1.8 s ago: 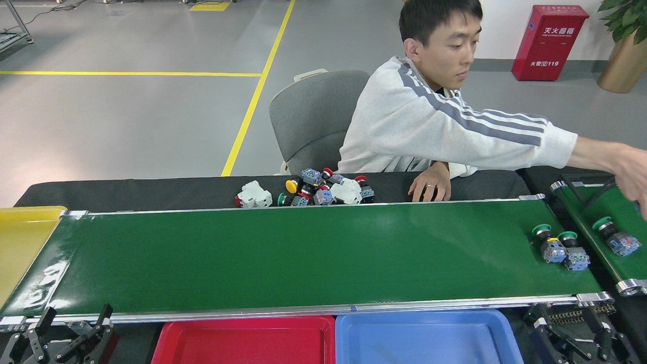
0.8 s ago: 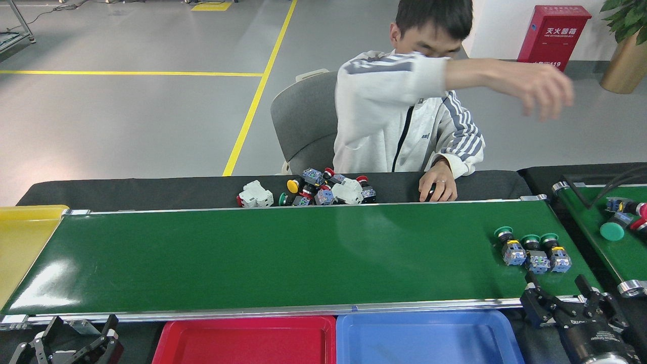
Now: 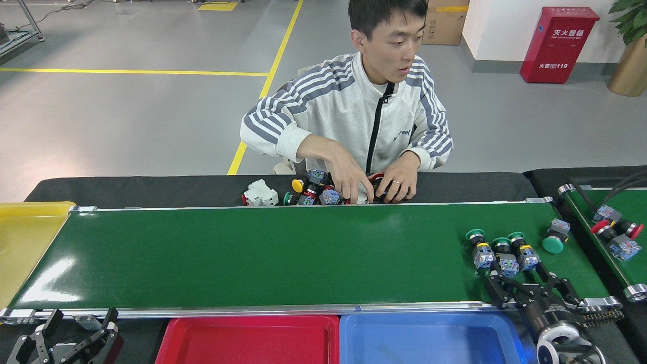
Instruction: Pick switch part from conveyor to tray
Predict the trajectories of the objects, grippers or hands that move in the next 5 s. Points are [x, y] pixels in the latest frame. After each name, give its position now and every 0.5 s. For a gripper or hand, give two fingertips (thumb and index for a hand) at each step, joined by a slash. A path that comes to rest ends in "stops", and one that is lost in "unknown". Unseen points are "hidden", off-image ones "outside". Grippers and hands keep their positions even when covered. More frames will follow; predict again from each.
green push-button switch: [479, 249] [464, 245] [445, 245] [424, 245] [399, 245] [377, 245] [359, 245] [338, 246] [320, 246] [295, 247] [268, 248]
green push-button switch: [504, 257] [495, 254] [476, 251] [345, 318] hidden hidden hidden hidden hidden hidden hidden
green push-button switch: [524, 251] [510, 247] [489, 242] [348, 298] [271, 345] [253, 361] [254, 361] [256, 361] [256, 361] [253, 361] [244, 363]
green push-button switch: [556, 236] [540, 239] [522, 239] [500, 239] [476, 238] [455, 238] [438, 239] [418, 238] [402, 231] [378, 228] [352, 227]
red push-button switch: [616, 240] [564, 256] [544, 256] [522, 256] [497, 255] [475, 255] [457, 257] [436, 255] [415, 251] [358, 278] [277, 348]
red push-button switch: [619, 221] [595, 241] [572, 251] [550, 250] [526, 249] [504, 249] [485, 250] [465, 249] [448, 244] [423, 243] [397, 243]
white circuit breaker: [356, 192] [541, 171] [644, 240] [631, 245] [602, 251] [576, 258] [559, 262] [537, 264] [518, 265] [492, 263] [465, 261]
red push-button switch: [378, 186] [414, 184] [421, 182] [540, 143] [614, 196] [622, 236] [586, 250] [560, 255] [541, 256] [516, 255] [488, 253]
green push-button switch: hidden hidden hidden hidden hidden [636, 233] [623, 236] [578, 243] [554, 245] [530, 244] [501, 241]
red push-button switch: [334, 197] [340, 198] [340, 198] [339, 198] [336, 198] [335, 198] [336, 197] [390, 190] [525, 202] [522, 207] [497, 206]
red push-button switch: [339, 179] [344, 179] [344, 179] [342, 179] [339, 179] [338, 179] [340, 180] [386, 182] [503, 195] [557, 219] [539, 246]
red push-button switch: [329, 192] [334, 191] [334, 191] [332, 191] [329, 191] [328, 191] [330, 187] [332, 184] [333, 183] [330, 184] [345, 184]
yellow push-button switch: [309, 181] [313, 180] [313, 180] [312, 180] [309, 181] [308, 181] [310, 181] [312, 181] [312, 181] [309, 181] [325, 188]
hand on the left: [362, 188]/[371, 200] [546, 169]/[564, 156] [631, 221]/[639, 229] [478, 158]/[493, 165] [351, 132]/[365, 143] [315, 158]/[325, 167] [316, 179]/[322, 190] [320, 181]/[318, 195] [322, 181]/[317, 196] [318, 182]/[314, 196] [338, 189]/[329, 202]
hand on the right: [380, 180]/[377, 196] [400, 176]/[414, 194] [408, 176]/[425, 192] [531, 138]/[560, 154] [610, 148]/[629, 161] [451, 163]/[451, 178] [336, 174]/[327, 190] [381, 174]/[382, 186] [492, 191]/[511, 205] [547, 212]/[566, 225] [425, 159]/[430, 176]
robot's left gripper: [63, 314]/[114, 313] [65, 314]/[116, 313] [66, 315]/[117, 314] [66, 314]/[117, 313] [63, 323]/[114, 321] [100, 310]/[148, 315] [119, 309]/[165, 316] [118, 308]/[164, 314] [118, 307]/[164, 313] [118, 307]/[163, 313] [166, 273]/[209, 283]
robot's right gripper: [540, 267]/[498, 266] [524, 256]/[492, 255] [488, 245]/[481, 246] [367, 275]/[345, 314] [354, 297]/[332, 333] [545, 313]/[502, 304] [497, 272]/[454, 268] [454, 258]/[413, 257] [415, 243]/[409, 243] [372, 256]/[371, 256] [305, 308]/[274, 349]

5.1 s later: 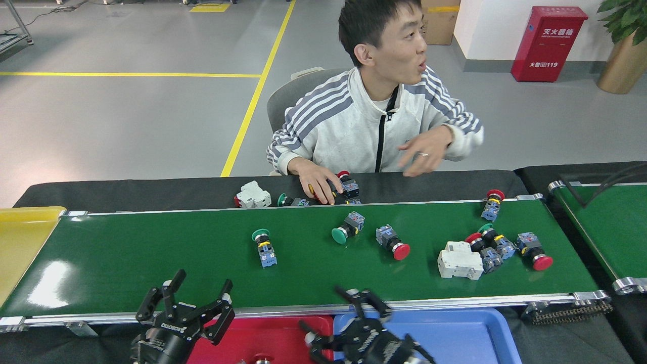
green push-button switch: [264, 248] [238, 250] [223, 250] [228, 272] [257, 351] hidden hidden hidden hidden hidden hidden
green push-button switch: [348, 227] [322, 228] [305, 229] [289, 229] [273, 229] [254, 230] [230, 232] [210, 232] [189, 234] [171, 236] [190, 255]
red push-button switch: [392, 243] [366, 241] [348, 243] [331, 243] [314, 244] [293, 245] [269, 247] [248, 248] [226, 248] [203, 250] [214, 270]
white circuit breaker: [460, 261] [433, 259] [414, 260] [394, 260] [375, 248] [376, 234] [455, 307] [470, 358] [489, 360] stops
white circuit breaker: [253, 196] [244, 197] [248, 197] [252, 196] [256, 194] [261, 194] [292, 196] [302, 190] [457, 181] [514, 257] [502, 262]
red push-button switch: [483, 253] [456, 250] [438, 252] [419, 249] [399, 236] [396, 231] [370, 232] [350, 232] [329, 233] [307, 234] [292, 234]
green push-button switch: [496, 241] [469, 238] [452, 240] [435, 242] [421, 244] [412, 242] [388, 244] [367, 244] [345, 244] [322, 245] [307, 245]
red push-button switch: [492, 205] [467, 203] [451, 204] [436, 206] [421, 207] [403, 208] [381, 207] [362, 207] [343, 208] [322, 209] [309, 209]
red push-button switch: [534, 251] [506, 247] [489, 249] [471, 251] [454, 254] [435, 255] [410, 255] [389, 256] [366, 255] [342, 256] [327, 257]
red push-button switch: [348, 184] [408, 167] [558, 145] [604, 205] [565, 246] [546, 260] [522, 259] [501, 260] [477, 259] [453, 259] [444, 258]
yellow push-button switch: [329, 189] [348, 181] [403, 174] [528, 242] [510, 245] [490, 247] [466, 246] [445, 246] [423, 245] [400, 246] [392, 245]
red push-button switch: [321, 190] [341, 182] [404, 177] [546, 245] [530, 248] [510, 250] [486, 249] [465, 249] [442, 248] [418, 249] [410, 245]
yellow push-button switch: [349, 202] [341, 202] [345, 202] [349, 202] [352, 202] [354, 202] [349, 194] [493, 202] [495, 217] [474, 218] [461, 220]
green push-button switch: [293, 201] [286, 202] [288, 201] [292, 201] [296, 200] [298, 200] [322, 190] [327, 186] [482, 163] [555, 224] [536, 236]
hand on the left: [342, 190]/[333, 203] [364, 185]/[353, 191] [419, 173]/[417, 182] [504, 229]/[522, 224] [371, 154]/[378, 156] [296, 187]/[273, 204] [310, 196]/[293, 205] [319, 189]/[305, 199] [451, 190]/[472, 194] [538, 237]/[557, 239] [440, 177]/[446, 183]
hand on the right: [399, 148]/[400, 165] [396, 161]/[411, 177] [537, 147]/[579, 155] [580, 198]/[625, 218] [529, 218]/[548, 242] [381, 168]/[378, 182] [350, 192]/[356, 202] [483, 199]/[502, 196] [468, 145]/[489, 150] [475, 157]/[491, 163] [467, 166]/[480, 174]
robot's left gripper: [183, 273]/[225, 283] [207, 254]/[247, 259] [209, 250]/[236, 251] [228, 257]/[228, 257] [234, 337]/outside [102, 322]/[149, 329] [90, 297]/[134, 307] [149, 250]/[181, 265] [168, 240]/[201, 251] [164, 229]/[190, 234] [185, 240]/[191, 241]
robot's right gripper: [322, 295]/[289, 332] [483, 299]/[438, 294] [453, 276]/[410, 276] [431, 267]/[389, 268] [385, 253]/[383, 253] [381, 241]/[381, 241] [482, 310]/[450, 329] [528, 315]/[483, 315] [456, 269]/[413, 269] [436, 264]/[395, 261] [413, 251]/[373, 251]

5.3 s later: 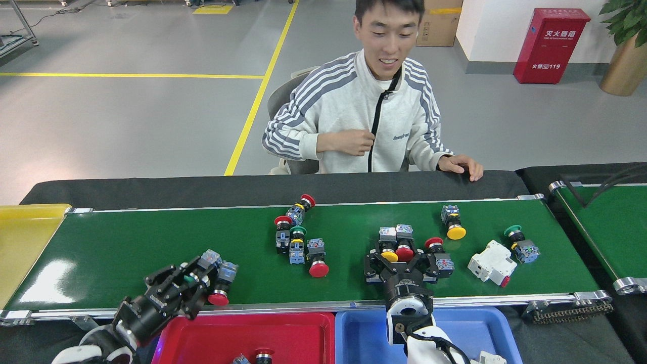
green push-button switch: [202, 268] [190, 312] [191, 340] [194, 351] stops
red push-button switch: [222, 283] [222, 293] [197, 300] [173, 302] [151, 303] [129, 299] [110, 290] [105, 285] [130, 297] [235, 343] [264, 344]
white circuit breaker: [492, 264] [473, 266] [451, 267] [430, 268] [409, 269] [390, 270] [368, 267] [352, 257] [363, 258] [414, 322] [403, 355]
red push-button switch: [283, 234] [263, 235] [242, 236] [222, 237] [202, 238] [185, 237] [168, 236] [148, 236] [127, 237] [103, 240] [85, 241]
green push-button switch: [297, 246] [277, 246] [256, 247] [235, 248] [215, 249] [196, 249] [179, 248] [160, 248] [138, 249] [113, 252] [94, 254]
red push-button switch: [300, 209] [283, 210] [263, 211] [244, 212] [226, 212] [210, 212] [193, 212] [175, 212] [156, 213] [133, 216] [116, 216]
red push-button switch: [316, 258] [296, 259] [274, 260] [253, 261] [232, 262] [214, 261] [196, 260] [175, 260] [153, 262] [129, 265] [109, 266]
red push-button switch: [439, 257] [425, 257] [401, 259] [381, 260] [361, 261] [342, 261] [323, 261] [303, 261] [281, 261] [257, 264] [238, 265]
yellow push-button switch: [387, 245] [369, 242] [311, 302] hidden hidden hidden hidden hidden hidden hidden hidden
red push-button switch: [404, 243] [384, 235] [311, 312] [295, 348] [296, 348] stops
yellow push-button switch: [453, 221] [435, 222] [415, 224] [397, 225] [378, 225] [361, 225] [343, 225] [324, 226] [304, 227] [281, 229] [264, 229]
green push-button switch: [522, 244] [503, 246] [483, 247] [464, 248] [444, 249] [426, 250] [406, 250] [389, 249] [372, 247] [345, 250] [327, 251]
hand on the left: [373, 136]/[370, 146] [326, 168]/[324, 174] [290, 158]/[288, 166] [269, 147]/[267, 154] [263, 140]/[260, 147] [264, 139]/[261, 146] [267, 140]/[264, 148] [268, 141]/[265, 149] [266, 141]/[263, 149] [260, 143]/[256, 152] [238, 167]/[232, 173]
hand on the right: [462, 171]/[473, 180] outside outside [270, 168]/[268, 175] [261, 165]/[257, 173] [260, 165]/[257, 173] [262, 165]/[259, 173] [262, 165]/[259, 173] [261, 165]/[258, 173] [257, 165]/[254, 173] [256, 169]/[254, 176]
robot's left gripper: [209, 265]/[213, 267] [196, 305]/[201, 310] [154, 312]/[187, 335] [48, 353]/[99, 350] [133, 328]/[180, 334] [124, 301]/[170, 300] [97, 290]/[144, 285] [91, 282]/[123, 276] [122, 280]/[128, 279] [166, 334]/[203, 357] [88, 337]/[135, 339]
robot's right gripper: [400, 243]/[394, 243] [378, 235]/[376, 236] [322, 298]/[288, 335] [456, 308]/[410, 308] [462, 292]/[417, 293] [427, 278]/[386, 289] [398, 265]/[360, 278] [365, 265]/[363, 266] [366, 245]/[365, 246] [443, 322]/[422, 346] [485, 310]/[449, 325]

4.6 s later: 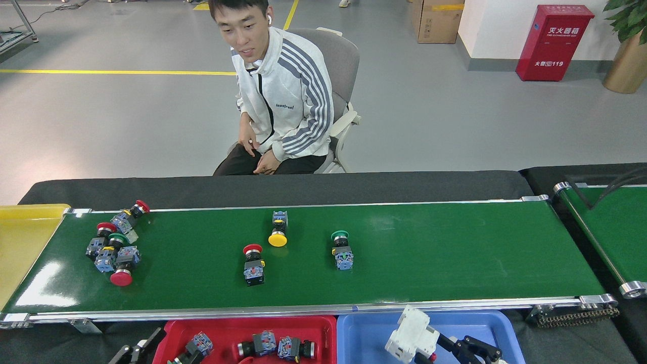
white circuit breaker: [412, 336] [401, 359] stops
red push-button switch: [100, 241] [81, 242] [56, 244] [28, 248] hidden [2, 259] [1, 260] [2, 259] hidden hidden hidden
green push-button switch: [109, 253] [90, 254] [66, 255] [37, 258] [11, 264] [4, 265] stops
red push-button switch: [129, 216] [113, 216] [90, 218] [65, 222] [39, 228] [32, 233] stops
red push-button switch: [125, 266] [106, 266] [80, 268] [55, 270] [71, 267] [163, 323] hidden hidden hidden hidden hidden
red push-button switch: [254, 264] [234, 265] [208, 267] [182, 269] [157, 271] [139, 270] [118, 272] [98, 272] [76, 274] [61, 274] [130, 308]
yellow push-button switch: [278, 229] [260, 229] [237, 230] [212, 232] [190, 234] [174, 234] [154, 235] [135, 235] [115, 236] [93, 238] [76, 238]
green push-button switch: [342, 250] [323, 251] [299, 251] [272, 253] [249, 254] [231, 255] [211, 256] [191, 257] [170, 258] [147, 260] [153, 257]
hand on the left: [257, 146]/[253, 156] [233, 170]/[226, 177] [178, 155]/[178, 162] [135, 146]/[140, 153] [153, 159]/[154, 166] [169, 166]/[165, 173] [170, 168]/[166, 175] [189, 170]/[187, 178] stops
hand on the right: [257, 166]/[254, 174] [255, 170]/[252, 176] [210, 159]/[200, 164] [173, 151]/[156, 156] [165, 161]/[157, 169] [167, 167]/[166, 177] [167, 169]/[173, 178] [182, 173]/[179, 178] stops
robot's left gripper: [164, 334]/[201, 356] [86, 333]/[133, 335] [62, 270]/[106, 269] [46, 267]/[89, 259] [70, 261]/[72, 261] [147, 306]/[162, 317] [158, 325]/[195, 348] [59, 318]/[108, 320] [37, 285]/[85, 281] [58, 279]/[69, 277] [118, 287]/[122, 288]
robot's right gripper: [446, 331]/outside [508, 308]/[467, 315] [553, 316]/[505, 308] [556, 316]/[508, 309] [562, 315]/[514, 309] [563, 312]/[514, 306] [563, 309]/[514, 303] [559, 308]/[510, 303] [552, 310]/[505, 307] stops

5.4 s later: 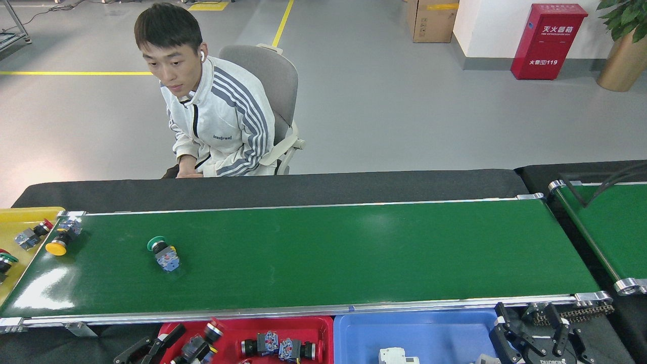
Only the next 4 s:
red push-button switch: [33, 235] [33, 232] [33, 230] [28, 232] [27, 233] [27, 233] [32, 230] [10, 225] hidden
red push-button switch: [202, 342] [228, 347] stops
yellow push-button switch: [64, 237] [41, 237] [26, 251] [21, 254] [20, 255] [20, 255] [25, 252] [26, 251] hidden
green push-button switch: [164, 254] [142, 254] [122, 254] [99, 256] [78, 256] [87, 252] [178, 308] [245, 357] [249, 361]
hand on the left: [192, 172]/[190, 179] [193, 172]/[191, 179] [193, 172]/[191, 179] [190, 173]/[188, 180] [189, 173]/[187, 180] [189, 173]/[187, 180] [86, 163]/[73, 162] [30, 217]/[9, 215] [2, 222]/[0, 228]
robot's left gripper: [175, 329]/[210, 356] [84, 322]/[132, 325] [68, 286]/[117, 285] [61, 270]/[107, 264] [72, 254]/[105, 246] [91, 251]/[98, 249] [171, 302]/[205, 328] [130, 297]/[170, 314] [33, 323]/[83, 324]
robot's right gripper: [549, 308]/[502, 306] [549, 306]/[502, 305] [549, 306]/[502, 304] [550, 303]/[502, 302] [549, 302]/[502, 301] [548, 293]/[501, 292] [556, 291]/[508, 291] [562, 290]/[513, 292] [562, 296]/[513, 298]

